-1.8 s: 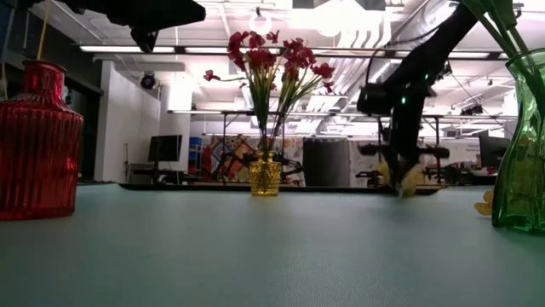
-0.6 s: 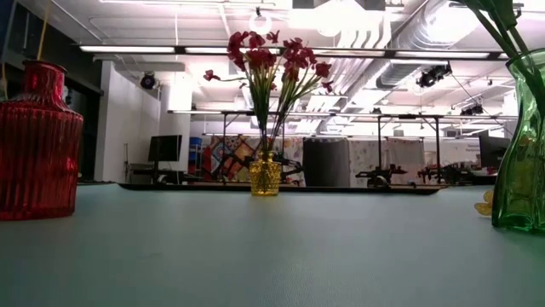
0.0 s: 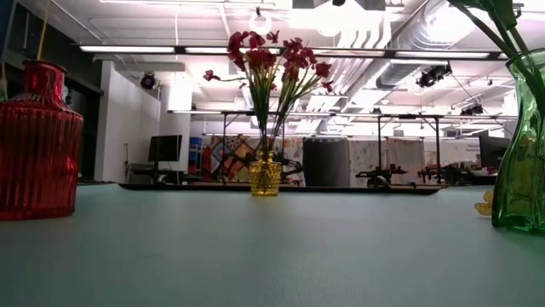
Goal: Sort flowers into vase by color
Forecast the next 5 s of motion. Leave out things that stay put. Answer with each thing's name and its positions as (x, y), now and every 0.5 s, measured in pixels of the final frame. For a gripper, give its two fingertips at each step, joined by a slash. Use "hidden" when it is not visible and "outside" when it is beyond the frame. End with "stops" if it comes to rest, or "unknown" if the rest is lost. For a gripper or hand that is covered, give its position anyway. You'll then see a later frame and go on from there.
yellow flower bunch: hidden hidden hidden hidden (100, 9) (70, 21) (55, 32) (54, 37) (41, 43) (41, 43) hidden

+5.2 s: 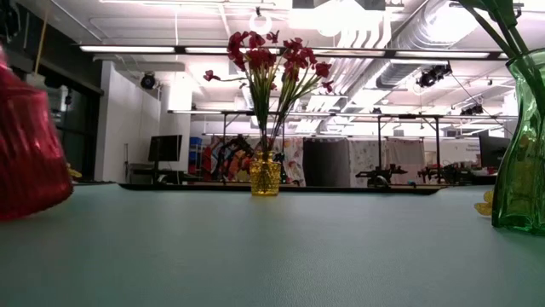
yellow flower bunch: hidden (63, 41) (51, 41) stops
red ribbed glass vase: (26, 145) (48, 148) stops
thick-stemmed leafy flowers: (514, 72) (514, 72) (514, 72) (514, 72) (516, 73) (520, 74) (519, 74) (519, 74) (519, 74) (519, 74) (527, 75)
robot's left gripper: outside outside outside outside outside (152, 28)/(154, 15) (183, 79)/(186, 66) (184, 95)/(189, 81) (188, 110)/(193, 98) stops
robot's right gripper: outside outside outside outside outside (354, 48)/(365, 56) (390, 112)/(405, 116) (473, 171)/(491, 175) (526, 167)/(543, 174) outside outside

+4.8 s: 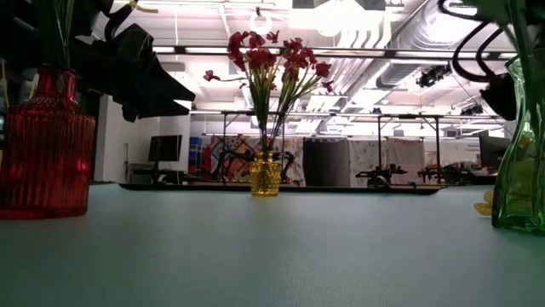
yellow flower bunch: (513, 189) (513, 189) (509, 189) (483, 177) (456, 164) (430, 152) (365, 77) (318, 33) (284, 24) (271, 30) (254, 23)
robot's left gripper: (189, 112)/(195, 100) (189, 112)/(195, 100) (189, 112)/(195, 100) (189, 112)/(195, 101) (190, 109)/(196, 98) (192, 103)/(198, 90) (199, 57)/(204, 41) outside outside outside outside
robot's right gripper: outside outside outside outside (543, 190)/(543, 190) (433, 140)/(433, 140) (364, 79)/(364, 79) outside outside outside outside

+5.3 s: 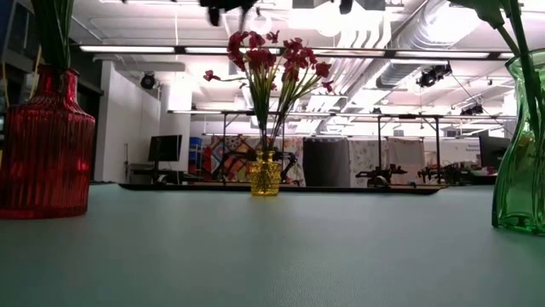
yellow flower bunch: (54, 41) (54, 41) (54, 41) (54, 41) (54, 41) (48, 39) (58, 41) (58, 41) (56, 41) (60, 41) (74, 41)
yellow flower bunch: (244, 19) (153, 25) (120, 29) (102, 33) (84, 37) (60, 34) (74, 34) (106, 28) (74, 34) (78, 35) (91, 34)
robot's right gripper: outside outside outside outside outside outside/(314, 1) outside/(314, 2) outside/(315, 3) outside/(315, 6) outside/(316, 6) outside/(315, 10)

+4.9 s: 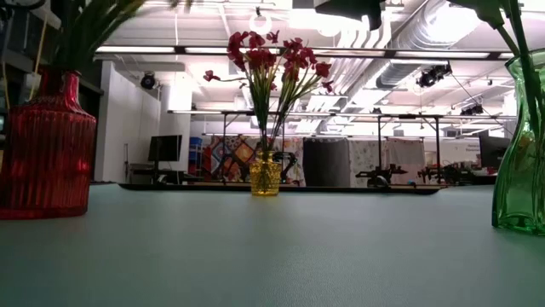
yellow flower bunch: (75, 41) (69, 41) (62, 41) (58, 41) stops
yellow flower bunch: (92, 34) (86, 36) (79, 36) (87, 36) (84, 36) (79, 36) (79, 36) (74, 37) stops
robot's left gripper: outside outside outside (103, 25)/(103, 25) (85, 8)/(84, 7) outside outside outside outside outside outside

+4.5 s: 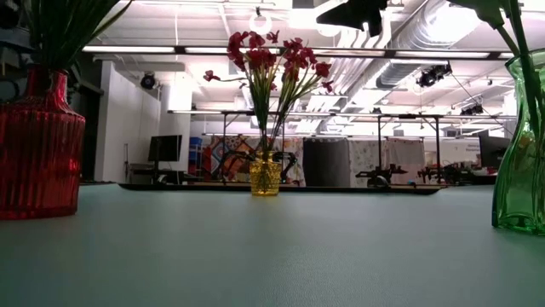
yellow flower bunch: hidden hidden hidden hidden hidden hidden (104, 44) (36, 27) (39, 32) (45, 35) (49, 38)
robot's left gripper: outside outside outside outside outside (25, 140)/(25, 140) (116, 13)/(116, 13) outside outside outside outside
robot's right gripper: outside/(316, 20) outside/(316, 20) (310, 13)/(318, 29) (311, 21)/(320, 35) stops

